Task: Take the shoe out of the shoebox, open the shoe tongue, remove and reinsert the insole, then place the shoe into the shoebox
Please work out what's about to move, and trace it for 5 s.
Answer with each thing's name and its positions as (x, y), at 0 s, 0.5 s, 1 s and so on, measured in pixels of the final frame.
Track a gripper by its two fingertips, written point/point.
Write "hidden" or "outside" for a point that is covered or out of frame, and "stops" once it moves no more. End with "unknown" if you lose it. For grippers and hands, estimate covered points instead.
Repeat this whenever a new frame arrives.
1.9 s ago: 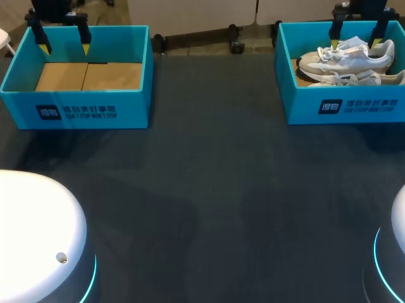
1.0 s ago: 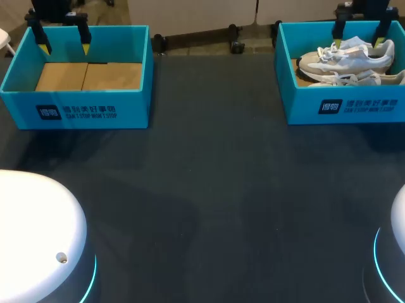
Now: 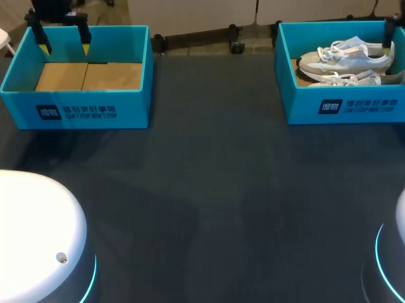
white sneaker: (359, 90) (359, 90) (359, 90) (359, 90) (359, 90) (359, 89) (359, 83) (359, 65) (358, 48) (356, 36) (348, 37)
robot's right gripper: (388, 56)/outside (399, 67)/outside (401, 74)/outside (399, 81)/outside (397, 84)/outside (401, 85)/outside (404, 84)/outside outside outside outside outside

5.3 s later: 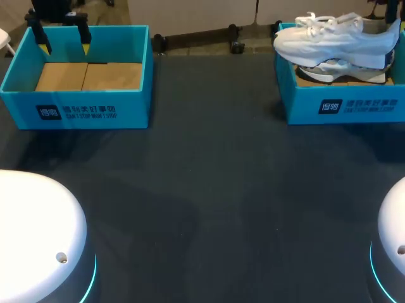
white sneaker: (338, 44) (315, 62) (288, 84) (266, 111) (252, 125) (246, 130) (243, 137) (236, 156) (227, 176) (223, 182) (225, 186)
robot's right gripper: (394, 31)/(398, 31) (374, 49)/(377, 49) (348, 72)/(352, 71) (327, 96)/(331, 95) (313, 116)/(317, 115) (311, 117)/(315, 117) (311, 119)/(315, 118) (297, 141)/(300, 140) (285, 157)/(288, 156) (278, 163)/(281, 162) (280, 169)/(283, 168)

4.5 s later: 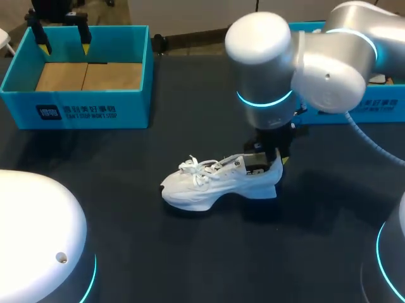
robot's right gripper: (278, 163)/(281, 162) (280, 169)/(283, 168) (273, 169)/(286, 166) (263, 164)/(285, 155) (253, 170)/(275, 144) (249, 171)/(271, 144) (253, 166)/(264, 136) (267, 166)/(268, 135) (282, 167)/(275, 136) (309, 165)/(300, 134) (311, 173)/(304, 143)

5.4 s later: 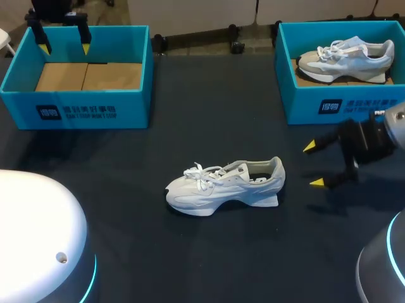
robot's right gripper: (312, 184)/(306, 154) (313, 191)/(308, 162) (313, 190)/(308, 161) (306, 189)/(302, 161) (291, 191)/(289, 163) (283, 194)/(281, 165) (274, 196)/(271, 168) (264, 197)/(261, 169) (262, 197)/(259, 174) (262, 195)/(260, 172) (263, 194)/(261, 171)

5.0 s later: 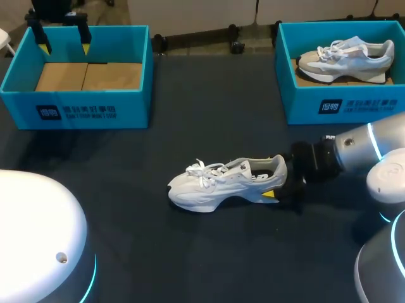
robot's left gripper: (52, 52)/(85, 52) (51, 53)/(84, 52) (72, 66)/(107, 64) (100, 88)/(136, 84) (127, 108)/(162, 102) (153, 121)/(188, 114) (175, 136)/(211, 133) (194, 142)/(229, 143) (210, 146)/(245, 151) (219, 155)/(253, 162) (224, 161)/(256, 169)

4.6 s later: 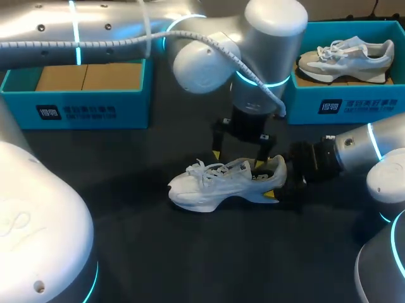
robot's left gripper: (221, 156)/(254, 163) (225, 163)/(257, 171) (221, 166)/(252, 174) (215, 167)/(245, 174) (210, 167)/(242, 174) (219, 169)/(231, 172) (216, 165)/(217, 165) (195, 168)/(196, 169) (184, 177)/(186, 178) (169, 182)/(187, 185) (169, 168)/(201, 177)

